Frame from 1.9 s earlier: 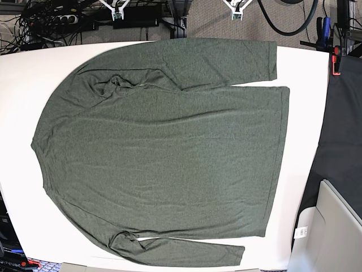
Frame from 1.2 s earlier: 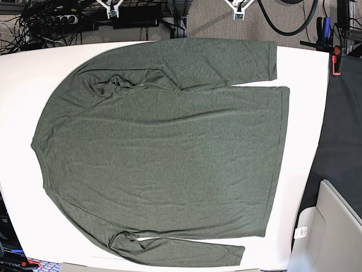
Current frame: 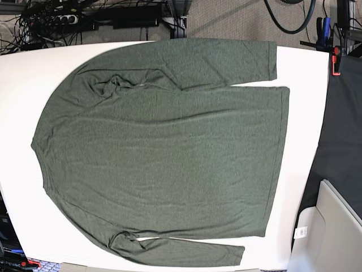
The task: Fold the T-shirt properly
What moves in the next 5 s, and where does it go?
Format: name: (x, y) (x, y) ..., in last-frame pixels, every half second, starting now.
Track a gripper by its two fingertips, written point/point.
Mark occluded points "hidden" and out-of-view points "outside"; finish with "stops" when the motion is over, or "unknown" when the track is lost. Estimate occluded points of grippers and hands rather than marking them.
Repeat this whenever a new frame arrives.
robot's left gripper: outside (288, 17)/(288, 17) (279, 41)/(278, 41) (270, 57)/(263, 57) (276, 58)/(259, 58) (274, 55)/(258, 54) (255, 56)/(245, 55) (248, 55)/(247, 55) (252, 55)/(250, 55) stops
robot's right gripper: outside (45, 14)/(45, 15) (38, 38)/(37, 38) (51, 50)/(42, 50) (49, 58)/(40, 58) (48, 58)/(40, 59) (48, 61)/(39, 61) (55, 69)/(47, 67) (68, 81)/(56, 75) (78, 86)/(67, 78) (81, 90)/(79, 88)

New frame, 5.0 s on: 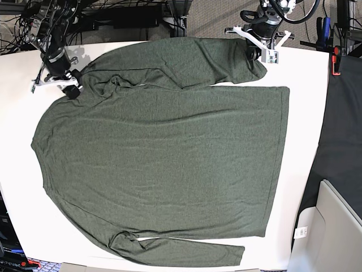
dark green long-sleeved T-shirt: (163, 152) (154, 142) (153, 147) (150, 154) (151, 152) (152, 152) (152, 152) (152, 152) (154, 149) (158, 138) (157, 145)
robot's left gripper: (251, 55)/(250, 55) (265, 50)/(264, 50) (271, 77)/(269, 77) (271, 111)/(270, 111) (273, 97)/(265, 97) (292, 78)/(278, 81) (281, 74)/(269, 80) (274, 77)/(263, 84) (259, 80)/(258, 80) (276, 59)/(276, 60) (284, 53)/(284, 53)
robot's right gripper: (81, 90)/(79, 88) (65, 60)/(64, 59) (64, 67)/(63, 67) (71, 73)/(70, 72) (73, 73)/(72, 73) (73, 74)/(72, 74) (72, 75)/(72, 75) (72, 76)/(72, 75) (71, 75)/(71, 75) (64, 58)/(64, 58) (65, 56)/(64, 55)

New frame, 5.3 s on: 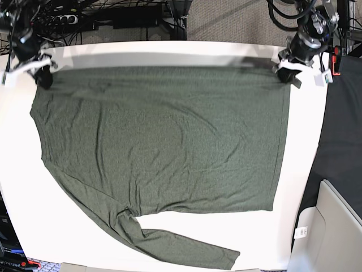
dark green long-sleeved T-shirt: (157, 150) (157, 159) (157, 167) (157, 167) (157, 167) (157, 167) (157, 167) (157, 167) (157, 167) (157, 167) (159, 162)
robot's left gripper: (285, 79)/(284, 80) (282, 117)/(282, 117) (275, 122)/(274, 122) (276, 119)/(270, 125) (277, 100)/(271, 105) (269, 93)/(263, 100) (276, 81)/(270, 90) (273, 97)/(266, 107) (266, 101)/(265, 102) (266, 101)/(265, 101) (270, 95)/(270, 95)
robot's right gripper: (50, 84)/(50, 84) (55, 117)/(54, 116) (63, 127)/(63, 127) (70, 129)/(63, 124) (64, 109)/(56, 105) (65, 103)/(56, 100) (68, 103)/(59, 99) (59, 100)/(51, 96) (55, 90)/(48, 84) (56, 113)/(52, 106) (52, 102)/(51, 102)

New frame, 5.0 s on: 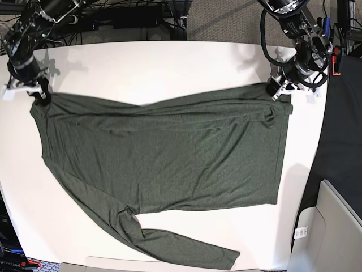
dark green long-sleeved T-shirt: (159, 162) (155, 143) (154, 131) (151, 127) (147, 124) stops
robot's left gripper: (270, 95)/(270, 95) (278, 80)/(278, 80) (281, 68)/(281, 68) (285, 58)/(281, 61) (287, 57)/(281, 61) (294, 92)/(288, 96) (285, 141)/(278, 148) (280, 154)/(274, 162) (266, 160)/(258, 166) (253, 158)/(251, 159) (257, 159)/(256, 159)
robot's right gripper: (52, 102)/(51, 102) (40, 78)/(40, 77) (37, 68)/(37, 68) (32, 64)/(32, 63) (29, 66)/(25, 62) (8, 76)/(5, 72) (18, 140)/(11, 137) (28, 167)/(22, 164) (29, 171)/(22, 167) (29, 173)/(22, 169) (45, 178)/(37, 177)

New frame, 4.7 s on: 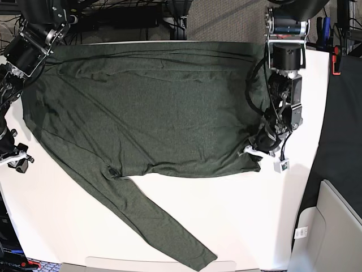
dark green long-sleeved T-shirt: (145, 123) (145, 122) (145, 122) (145, 121) (145, 118) (144, 115) (140, 106) (137, 99) stops
robot's left gripper: (254, 157)/(253, 157) (257, 155)/(256, 155) (257, 157)/(256, 157) (255, 155)/(255, 155) (259, 159)/(258, 159) (265, 145)/(264, 145) (271, 126)/(270, 126) (275, 111)/(275, 111) (272, 94)/(272, 95) (277, 95)/(269, 97) (281, 96)/(269, 100)
robot's right gripper: (28, 168)/(21, 165) (55, 176)/(47, 176) (66, 172)/(51, 171) (68, 163)/(60, 162) (64, 163)/(63, 163) (49, 149)/(48, 149) (29, 125)/(28, 125) (18, 107)/(17, 107) (19, 100)/(19, 100) (33, 129)/(33, 129) (66, 179)/(65, 179)

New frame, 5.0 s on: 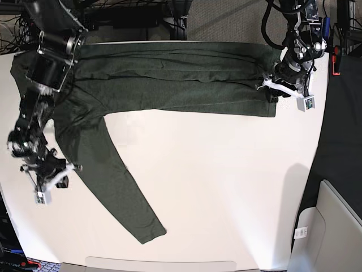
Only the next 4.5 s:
dark green long-sleeved T-shirt: (138, 99) (138, 99) (138, 99) (139, 97) (140, 93) (140, 88) (141, 86) stops
robot's left gripper: (281, 96)/(269, 100) (282, 99)/(269, 103) (283, 102)/(270, 107) (283, 103)/(270, 107) (282, 103)/(270, 107) (283, 103)/(270, 107) (282, 102)/(269, 107) (278, 97)/(265, 101) (277, 90)/(264, 94) (277, 91)/(265, 95)
robot's right gripper: (66, 179)/(65, 179) (79, 198)/(64, 197) (94, 181)/(80, 180) (92, 172)/(90, 171) (95, 143)/(94, 144) (105, 115)/(105, 115) (127, 79)/(127, 79) (150, 55)/(150, 56) (133, 83)/(122, 91) (96, 147)/(81, 151)

